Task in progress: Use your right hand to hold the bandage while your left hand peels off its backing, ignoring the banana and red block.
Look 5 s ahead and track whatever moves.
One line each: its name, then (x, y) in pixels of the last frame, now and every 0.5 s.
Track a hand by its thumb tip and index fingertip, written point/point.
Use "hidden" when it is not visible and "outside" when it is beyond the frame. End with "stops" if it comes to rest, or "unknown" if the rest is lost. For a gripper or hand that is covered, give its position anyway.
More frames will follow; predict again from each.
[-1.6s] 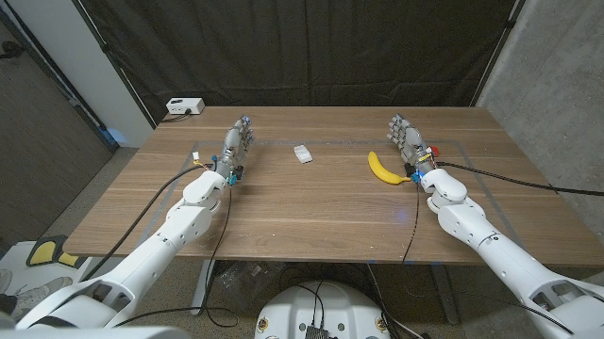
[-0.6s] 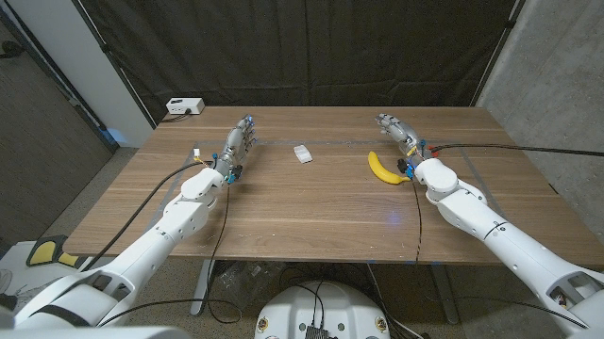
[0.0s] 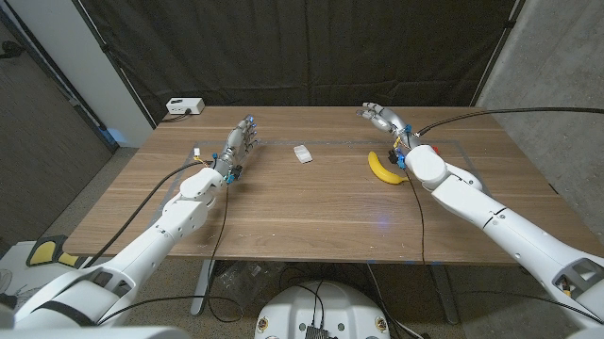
left robot hand: (247, 124)/(252, 118) (246, 125)/(251, 118) (246, 126)/(250, 119) (245, 127)/(250, 121) (243, 128)/(249, 123) (243, 129)/(249, 124) (240, 130)/(246, 125) (235, 131)/(239, 125) (233, 129)/(238, 123) stops
right robot hand: (359, 114)/(364, 105) (347, 116)/(351, 104) (336, 117)/(338, 104) (326, 123)/(328, 108) (319, 131)/(320, 117) (316, 139)/(318, 126) (314, 146)/(315, 136) (311, 150)/(312, 143) (307, 152)/(311, 146) (305, 153)/(311, 148) (303, 155)/(311, 149)

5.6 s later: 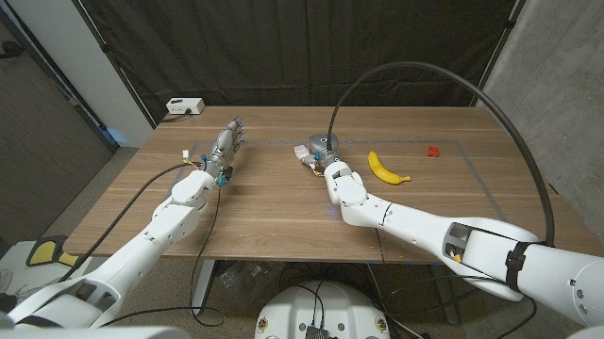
tan adhesive bandage: (303, 153) (304, 152) (305, 150) (306, 148) (308, 137) (309, 125) (307, 121) (302, 124) (295, 125) (291, 124) (294, 118)
left robot hand: (234, 124)/(239, 119) (235, 123)/(240, 117) (237, 122)/(241, 116) (238, 120)/(243, 115) (243, 119)/(249, 113) (251, 117)/(256, 110) (259, 111)/(266, 104) (262, 101)/(271, 95) (271, 93)/(277, 88) (279, 92)/(285, 90) (287, 98)/(294, 91)
right robot hand: (304, 158)/(309, 151) (305, 156)/(309, 150) (305, 154)/(309, 150) (306, 152)/(310, 149) (306, 140)/(310, 137) (307, 129)/(312, 126) (309, 127)/(314, 124) (307, 131)/(311, 128) (302, 132)/(306, 129) (298, 131)/(303, 129) (300, 125)/(304, 124)

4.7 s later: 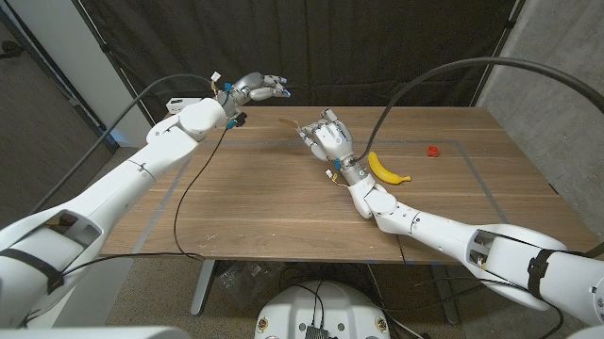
tan adhesive bandage: (291, 123) (295, 115) (301, 108) (308, 107) (313, 107) (303, 108) (304, 110) (303, 112) (303, 111) (304, 108) (305, 105)
left robot hand: (282, 93)/(289, 93) (291, 101)/(297, 89) (290, 104)/(303, 94) (299, 107)/(312, 102) (306, 110)/(311, 103) (300, 105)/(313, 103) (305, 107)/(318, 104) (312, 107)/(320, 104) (310, 103)/(316, 94) (305, 101)/(313, 90) (302, 102)/(312, 91)
right robot hand: (297, 130)/(302, 128) (301, 122)/(306, 121) (306, 117)/(311, 116) (310, 112)/(314, 112) (315, 115)/(319, 111) (310, 116)/(313, 112) (308, 116)/(311, 112) (310, 117)/(313, 112) (312, 116)/(315, 112) stops

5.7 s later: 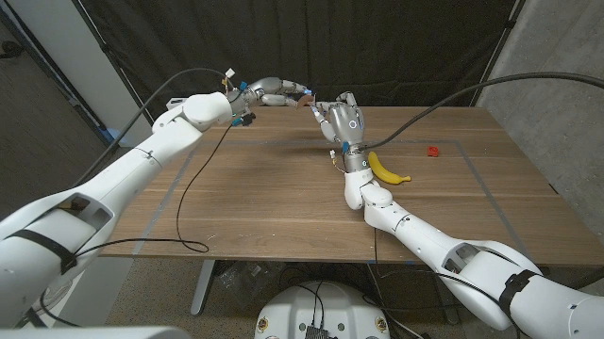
tan adhesive bandage: (307, 101) (313, 92) (306, 97) (305, 96) (306, 96) (307, 96) (311, 100) stops
white bandage backing: hidden hidden hidden hidden hidden hidden (307, 103) (310, 104) (316, 107) (320, 105) (314, 104)
left robot hand: (297, 104)/(311, 92) (310, 95)/(312, 84) (312, 89)/(316, 79) (296, 79)/(302, 68) (296, 84)/(301, 74) (304, 91)/(311, 80) (311, 97)/(314, 88) (309, 100)/(315, 92) (313, 102)/(321, 92) (315, 101)/(321, 91) (312, 96)/(320, 85)

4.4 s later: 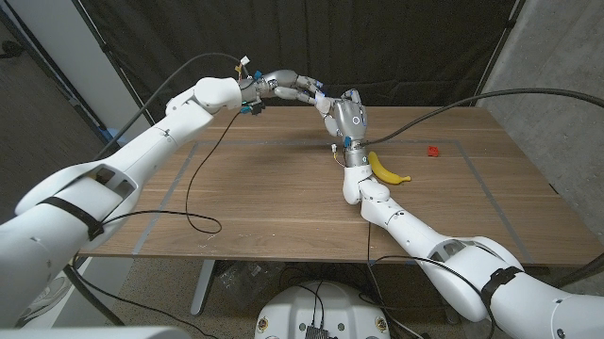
tan adhesive bandage: (321, 102) (317, 102) (312, 101) (313, 100) (314, 100) (316, 102) (318, 103) (316, 102) (324, 95) (334, 94) (334, 93)
white bandage backing: (321, 105) (315, 104) (309, 103) (309, 103) (311, 104) (314, 106) (316, 107) (314, 107) (320, 98) (330, 97) (330, 96)
left robot hand: (315, 102)/(320, 93) (313, 97)/(322, 85) (310, 92)/(314, 84) (310, 97)/(315, 90) (310, 100)/(315, 94) (309, 101)/(313, 96) (308, 102)/(311, 99) (301, 105)/(306, 104) (293, 103)/(298, 102) (288, 96)/(292, 93) (286, 84)/(289, 77)
right robot hand: (320, 104)/(324, 99) (320, 104)/(323, 100) (318, 104)/(321, 101) (319, 103)/(322, 99) (320, 102)/(323, 98) (321, 102)/(325, 98) (323, 102)/(326, 97) (324, 100)/(326, 95) (330, 98)/(334, 94) (340, 100)/(344, 96) (341, 98)/(345, 95)

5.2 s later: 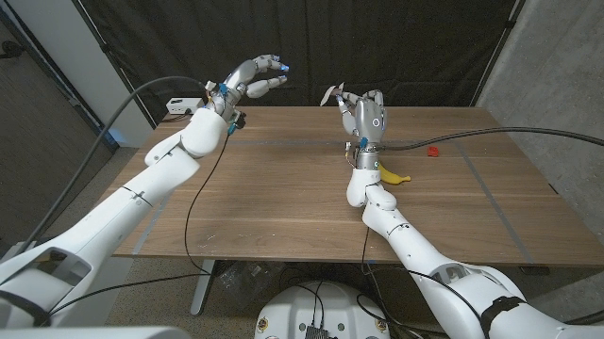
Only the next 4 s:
tan adhesive bandage: (331, 92) (323, 93) (318, 96) (320, 99) (322, 99) (324, 97) (332, 96) (341, 96) (350, 95)
white bandage backing: (327, 95) (319, 96) (315, 100) (318, 105) (321, 105) (321, 104) (315, 104) (308, 105) (302, 105)
left robot hand: (286, 78)/(288, 69) (304, 82)/(303, 69) (317, 91)/(319, 76) (317, 102)/(323, 91) (316, 103)/(319, 98) (313, 102)/(317, 99) (306, 102)/(310, 98) (299, 102)/(302, 98) (291, 102)/(294, 97)
right robot hand: (339, 97)/(343, 93) (330, 97)/(334, 93) (327, 99)/(330, 94) (328, 101)/(330, 94) (329, 100)/(332, 93) (331, 98)/(334, 92) (338, 98)/(341, 93) (347, 98)/(350, 95) (355, 98)/(360, 96)

